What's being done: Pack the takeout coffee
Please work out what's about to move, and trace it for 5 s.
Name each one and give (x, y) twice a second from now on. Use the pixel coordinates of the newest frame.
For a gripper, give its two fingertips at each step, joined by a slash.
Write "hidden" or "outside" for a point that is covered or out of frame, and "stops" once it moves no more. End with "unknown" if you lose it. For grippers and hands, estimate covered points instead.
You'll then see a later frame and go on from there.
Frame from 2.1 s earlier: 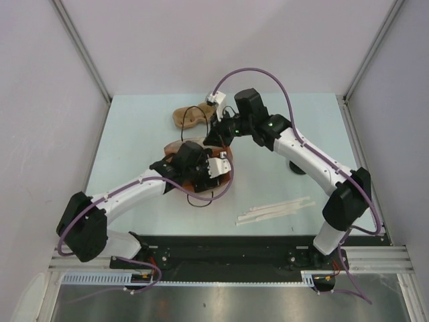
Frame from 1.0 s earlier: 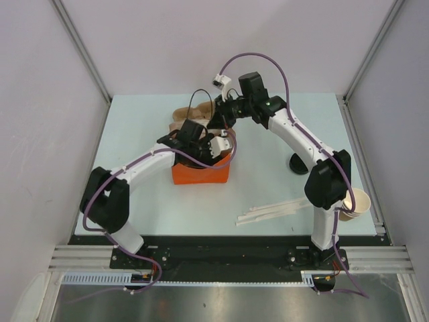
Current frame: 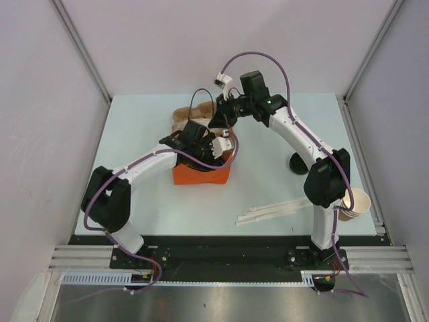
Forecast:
robot's left gripper: (209, 156)/(216, 175) (207, 156)/(214, 176) (207, 152)/(214, 172) (209, 145)/(216, 167) (207, 139)/(214, 160) (202, 129)/(212, 150) (189, 118)/(203, 137) (181, 110)/(199, 125) (162, 96)/(184, 105) (142, 93)/(165, 96) (141, 106)/(162, 107)
robot's right gripper: (209, 127)/(209, 127) (208, 127)/(208, 127) (209, 126)/(209, 126) (209, 125)/(209, 125) (208, 125)/(208, 125) (208, 126)/(208, 126) (207, 128)/(207, 127) (206, 130)/(208, 127) (202, 122)/(211, 112) (241, 117)/(250, 101) (276, 197)/(277, 191)

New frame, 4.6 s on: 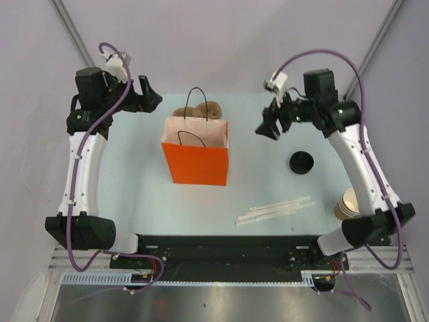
white wrapped straw: (266, 218) (266, 218) (266, 218) (266, 218) (266, 218) (266, 218) (267, 221) (254, 214) (239, 206) (236, 124) (218, 86)
robot's left gripper: (139, 95)/(161, 98) (142, 108)/(163, 109) (143, 115)/(163, 115) (144, 126)/(164, 126) (144, 129)/(163, 129) (144, 131)/(163, 130) (143, 131)/(162, 131) (145, 132)/(163, 131) (145, 132)/(163, 131) (145, 129)/(163, 129) (142, 124)/(161, 125)
robot's right gripper: (255, 132)/(263, 117) (271, 202)/(271, 197) (250, 219)/(249, 215) (249, 222)/(248, 219) (249, 224)/(249, 221) (247, 225)/(246, 222) (246, 225)/(246, 225) (240, 220)/(240, 220) (220, 205)/(220, 205) (211, 140)/(211, 140) (212, 50)/(212, 50)

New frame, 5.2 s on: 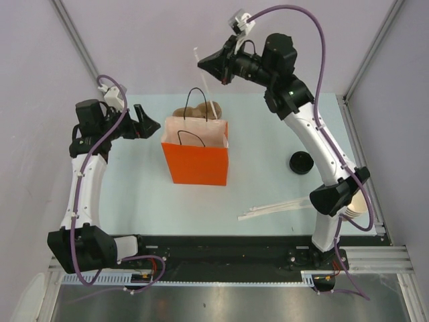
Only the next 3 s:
white wrapped straw: (206, 85) (197, 127) (199, 138) (196, 148) hidden hidden hidden
robot's left gripper: (140, 124)/(159, 125) (137, 124)/(156, 124) (135, 126)/(154, 126) (133, 127)/(153, 127) (128, 116)/(148, 118) (127, 114)/(147, 117) (134, 160)/(153, 163)
robot's right gripper: (198, 63)/(198, 63) (186, 110)/(186, 110) (188, 126)/(188, 126) (189, 135)/(191, 130) (195, 116)/(206, 100) (241, 109)/(258, 96) (263, 151)/(280, 144)

